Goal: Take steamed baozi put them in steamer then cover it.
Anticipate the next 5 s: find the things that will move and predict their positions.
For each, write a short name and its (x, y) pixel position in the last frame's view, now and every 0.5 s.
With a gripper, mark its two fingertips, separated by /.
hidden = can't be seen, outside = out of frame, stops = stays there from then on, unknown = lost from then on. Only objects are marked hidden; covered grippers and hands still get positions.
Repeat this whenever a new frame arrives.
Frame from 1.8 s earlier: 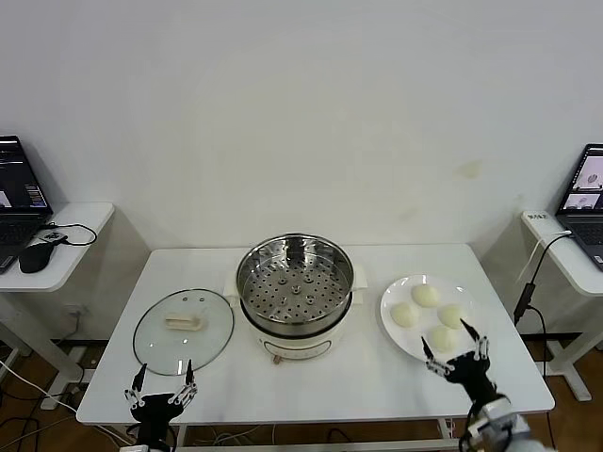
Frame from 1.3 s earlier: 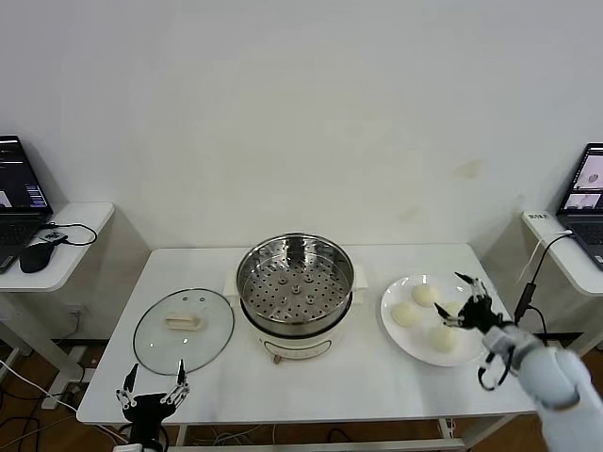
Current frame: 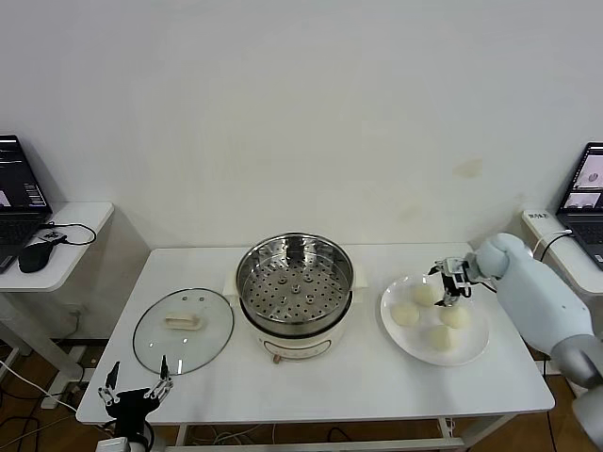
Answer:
white baozi: (425, 295) (425, 295) (430, 284) (382, 267) (335, 250) (303, 243) (295, 251) (288, 258) stops
robot's left gripper: (117, 362)/(162, 355) (116, 361)/(161, 354) (118, 360)/(162, 354) (119, 356)/(164, 350) (112, 355)/(157, 348) (109, 356)/(154, 348) (107, 355)/(152, 347) (106, 354)/(152, 346) (105, 352)/(151, 343) (104, 352)/(151, 343) (98, 356)/(145, 347)
robot's right gripper: (427, 280)/(432, 308) (425, 286)/(429, 305) (427, 266)/(431, 286) (388, 219)/(393, 241) (314, 222)/(325, 244) (285, 245)/(303, 261) (277, 252)/(299, 266) (281, 236)/(308, 256) (333, 221)/(352, 252) (411, 259)/(424, 293) (435, 289)/(445, 321)

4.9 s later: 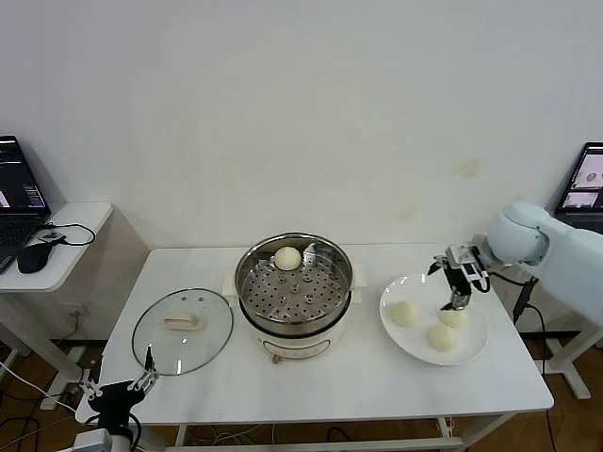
white baozi: (404, 314) (404, 314) (404, 314) (404, 314) (406, 303) (397, 270) (359, 244) (308, 255) (266, 268) (264, 281) (266, 284)
robot's left gripper: (100, 356)/(146, 347) (94, 358)/(141, 349) (91, 359)/(138, 349) (92, 359)/(138, 349) (92, 357)/(139, 348) (110, 351)/(154, 345) (112, 350)/(156, 343) (114, 352)/(157, 346) (112, 351)/(155, 344) stops
robot's right gripper: (434, 284)/(445, 317) (424, 296)/(431, 327) (409, 299)/(416, 328) (404, 304)/(409, 327) (406, 294)/(411, 316) (396, 252)/(401, 275) (333, 219)/(338, 244) (278, 240)/(282, 264) (267, 264)/(268, 287) (268, 267)/(269, 298) (287, 247)/(290, 279)

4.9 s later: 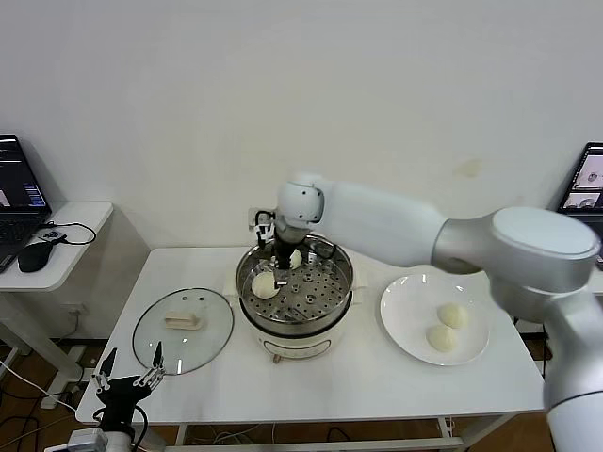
white baozi: (442, 338) (442, 338) (442, 338) (442, 338) (442, 338) (442, 338) (442, 330) (441, 317) (394, 275) (336, 257) (299, 283)
robot's left gripper: (114, 348)/(157, 342) (120, 348)/(163, 342) (122, 351)/(166, 346) (120, 356)/(164, 351) (118, 359)/(162, 352) (116, 359)/(160, 353) (118, 360)/(162, 353) (117, 357)/(161, 350) (114, 353)/(159, 347) (109, 352)/(154, 345) (106, 352)/(150, 344)
robot's right gripper: (280, 253)/(282, 285) (340, 239)/(346, 273) (423, 270)/(430, 305) (450, 306)/(461, 340) (444, 320)/(456, 353) (437, 326)/(447, 353) (441, 331)/(448, 353) (438, 309)/(445, 332) (391, 241)/(398, 265) (314, 251)/(327, 274) (286, 282)/(306, 299)

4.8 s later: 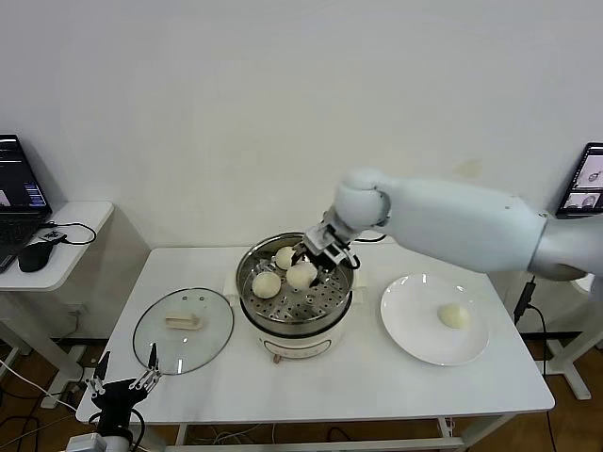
white baozi: (301, 275) (295, 295) (293, 306) stops
white baozi: (453, 315) (453, 315) (453, 315) (453, 315) (453, 315) (453, 315) (453, 315) (453, 315) (453, 315) (455, 305) (432, 272)
robot's right gripper: (291, 272)/(309, 292) (283, 296)/(305, 310) (279, 299)/(311, 317) (306, 252)/(334, 276) (404, 242)/(421, 275) (455, 280)/(467, 312) (456, 299)/(467, 330) (453, 302)/(463, 330) (453, 306)/(460, 328) (455, 302)/(461, 321) (430, 257)/(436, 279)

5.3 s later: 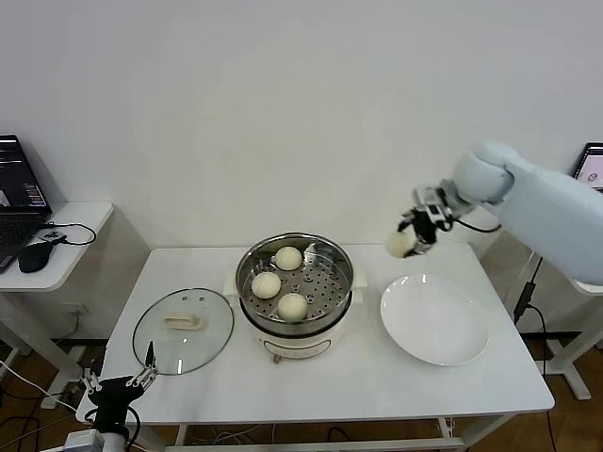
white baozi: (401, 244) (339, 245) (324, 263) (320, 274) stops
robot's left gripper: (103, 348)/(149, 341) (100, 346)/(146, 339) (100, 345)/(146, 337) (101, 345)/(146, 338) (101, 343)/(147, 335) (103, 340)/(148, 334) (106, 339)/(152, 336) (119, 313)/(158, 328) (152, 310)/(166, 333) (169, 304)/(176, 327) (174, 298)/(179, 322)
robot's right gripper: (392, 233)/(399, 256) (337, 238)/(341, 262) (325, 258)/(327, 281) (322, 266)/(323, 289) (322, 251)/(321, 282) (324, 230)/(313, 264) (367, 223)/(341, 251) (468, 264)/(430, 277) (529, 307)/(484, 311) (549, 327)/(501, 328) (551, 338)/(503, 338)

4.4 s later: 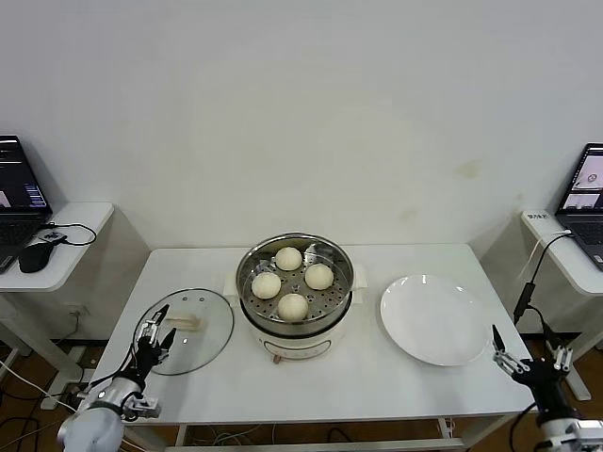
glass lid with cream handle: (184, 331) (184, 331) (184, 331) (184, 331) (180, 329) (162, 323) (148, 302) (181, 287) (220, 279) (252, 276) (282, 275)
robot's left gripper: (167, 305)/(175, 328) (174, 300)/(179, 323) (175, 291)/(179, 314) (179, 289)/(182, 308) (182, 298)/(183, 304) (165, 292)/(166, 294) (140, 268)/(141, 270) (169, 247)/(171, 249) (216, 241)/(217, 244) (257, 239)/(258, 241) (288, 241)/(288, 243)
robot's right gripper: (547, 324)/(499, 326) (551, 336)/(503, 336) (546, 343)/(499, 344) (542, 346)/(495, 347) (536, 347)/(491, 348) (524, 344)/(480, 347) (502, 343)/(461, 347) (490, 342)/(449, 348) (470, 349)/(431, 355) (460, 353)/(422, 360) (454, 357)/(416, 365)

